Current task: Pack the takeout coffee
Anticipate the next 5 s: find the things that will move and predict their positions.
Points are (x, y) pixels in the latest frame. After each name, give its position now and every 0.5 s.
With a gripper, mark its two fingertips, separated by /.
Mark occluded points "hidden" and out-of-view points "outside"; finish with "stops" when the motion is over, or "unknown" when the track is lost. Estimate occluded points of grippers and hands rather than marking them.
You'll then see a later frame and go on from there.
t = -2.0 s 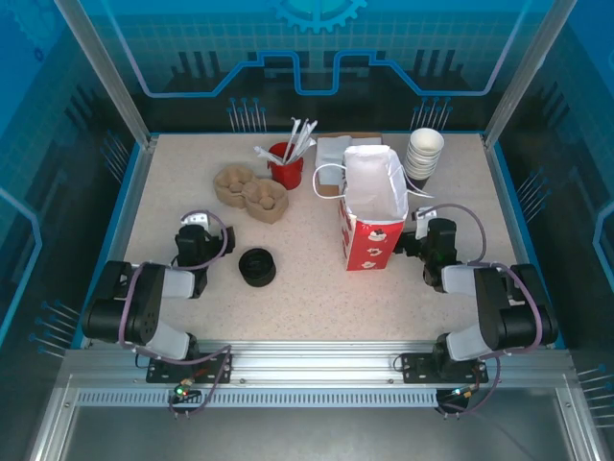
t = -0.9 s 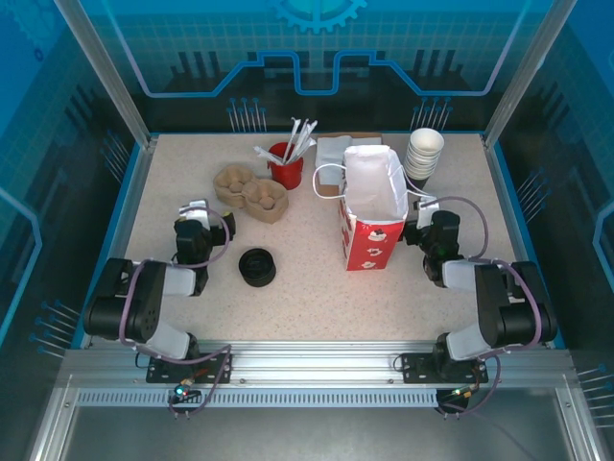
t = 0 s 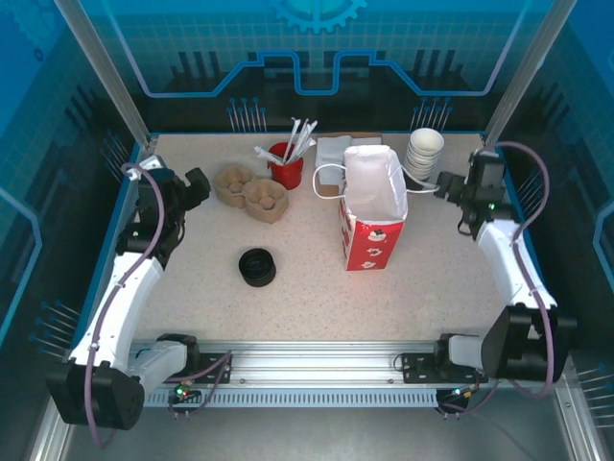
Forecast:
green paper cup: (424, 149) (424, 149) (424, 149) (424, 149) (424, 148) (429, 138) (444, 119) (467, 168) (431, 235) (382, 279) (330, 282)
robot's left gripper: (161, 194)/(194, 176) (167, 200)/(201, 183) (170, 201)/(204, 185) (169, 200)/(203, 183) (169, 201)/(203, 185) (169, 201)/(203, 185) (173, 202)/(207, 186) (189, 208)/(221, 196) (207, 228)/(238, 220) (219, 243)/(248, 236) (224, 255)/(252, 247)
robot's right gripper: (446, 182)/(483, 192) (440, 151)/(470, 162) (436, 141)/(454, 148) (438, 140)/(447, 143) (441, 144)/(442, 145) (446, 137)/(447, 137) (465, 116)/(466, 116) (491, 166)/(492, 166) (460, 235)/(460, 235) (401, 266)/(402, 266) (346, 270)/(346, 269)

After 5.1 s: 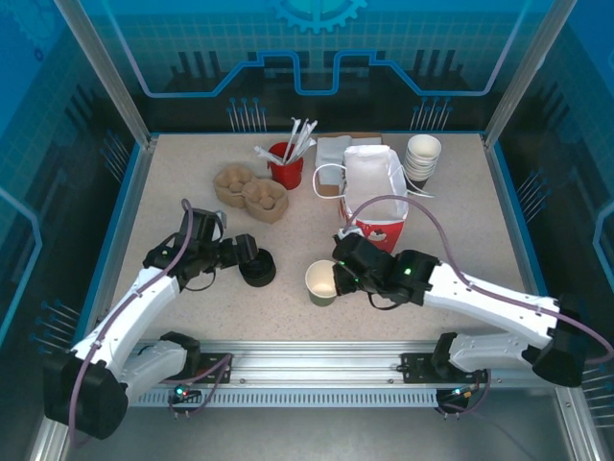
green paper cup: (323, 282) (302, 280) (300, 268) stops
black plastic lid: (256, 264) (256, 264) (256, 264) (256, 264) (256, 264) (257, 264) (257, 264) (259, 263) (259, 262) (258, 258) (257, 248)
robot's left gripper: (224, 256)/(252, 248) (227, 259)/(254, 250) (228, 261)/(253, 252) (228, 262)/(252, 254) (227, 262)/(249, 254) (235, 267)/(248, 263) (237, 266)/(247, 263) (237, 262)/(245, 260) (238, 264)/(246, 263) (240, 264)/(245, 263) (239, 251)/(243, 250)
robot's right gripper: (339, 270)/(340, 270) (317, 268)/(317, 268) (313, 255)/(314, 255) (309, 254)/(317, 252) (298, 244)/(313, 241) (307, 238)/(322, 235) (333, 245)/(348, 242) (342, 244)/(357, 242) (346, 243)/(360, 242) (346, 244)/(359, 243) (322, 245)/(337, 243)

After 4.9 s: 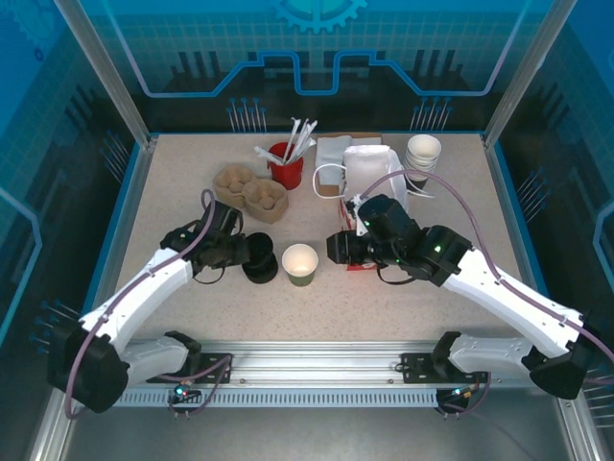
black plastic lid: (256, 249) (263, 241) (265, 242) (276, 239) (288, 237) (299, 234) (323, 251) (334, 260) (337, 262) stops
robot's left gripper: (239, 253)/(243, 252) (245, 243)/(249, 243) (249, 245)/(253, 244) (252, 245)/(255, 245) (252, 241)/(262, 241) (261, 237)/(275, 250) (303, 258)/(305, 281) (322, 255)/(321, 275) (320, 260)/(317, 280) (325, 262)/(323, 273) (326, 262)/(325, 268)
robot's right gripper: (330, 246)/(344, 244) (289, 240)/(307, 237) (277, 238)/(295, 236) (276, 236)/(291, 236) (284, 235)/(287, 235) (312, 231)/(314, 231) (339, 248)/(341, 249) (348, 258)/(350, 258) (349, 258)/(351, 258) (351, 259)/(353, 260) (349, 257)/(358, 258)

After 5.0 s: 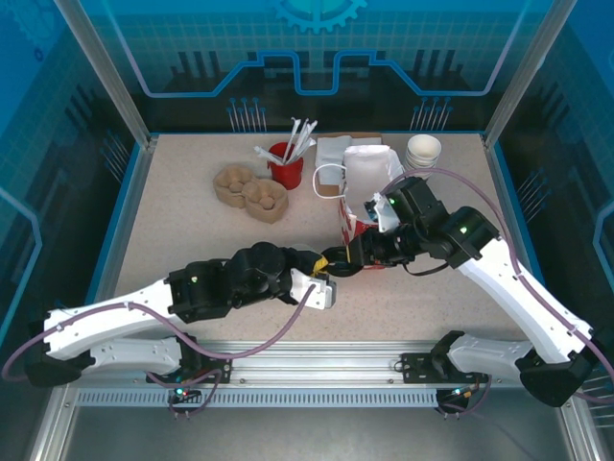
black plastic lid: (341, 261) (320, 248) (295, 237) (285, 244) (285, 247) (290, 252) (293, 255) (296, 256) stops
robot's left gripper: (326, 262)/(325, 268) (306, 253)/(308, 259) (280, 242)/(282, 244) (272, 249)/(274, 250) (273, 252)/(275, 251) (278, 257)/(279, 256) (280, 261)/(283, 259) (280, 264)/(284, 261) (281, 267)/(286, 263) (280, 270)/(287, 265) (280, 261)/(289, 256)
robot's right gripper: (349, 257)/(358, 258) (366, 243)/(379, 243) (336, 274)/(346, 271) (310, 279)/(321, 277) (306, 272)/(317, 271) (307, 267)/(321, 267) (307, 266)/(323, 267) (308, 264)/(325, 266) (307, 264)/(325, 266) (307, 260)/(325, 262) (309, 257)/(327, 260)

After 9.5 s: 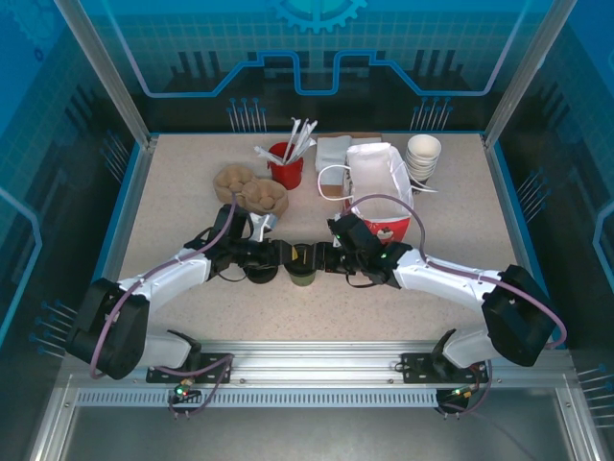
robot's left gripper: (287, 259)/(296, 257) (287, 259)/(296, 257) (285, 258)/(295, 256) (282, 260)/(293, 258) (280, 255)/(292, 253) (282, 253)/(293, 251) (280, 253)/(292, 251) (258, 219)/(273, 216) (235, 195)/(253, 187) (237, 200)/(254, 192) (242, 203)/(253, 198)
robot's right gripper: (309, 257)/(322, 259) (308, 257)/(322, 259) (306, 256)/(322, 258) (305, 256)/(323, 258) (303, 251)/(323, 252) (301, 251)/(320, 252) (302, 251)/(321, 252) (308, 227)/(326, 227) (371, 206)/(389, 206) (415, 226)/(435, 227) (415, 233)/(434, 235)

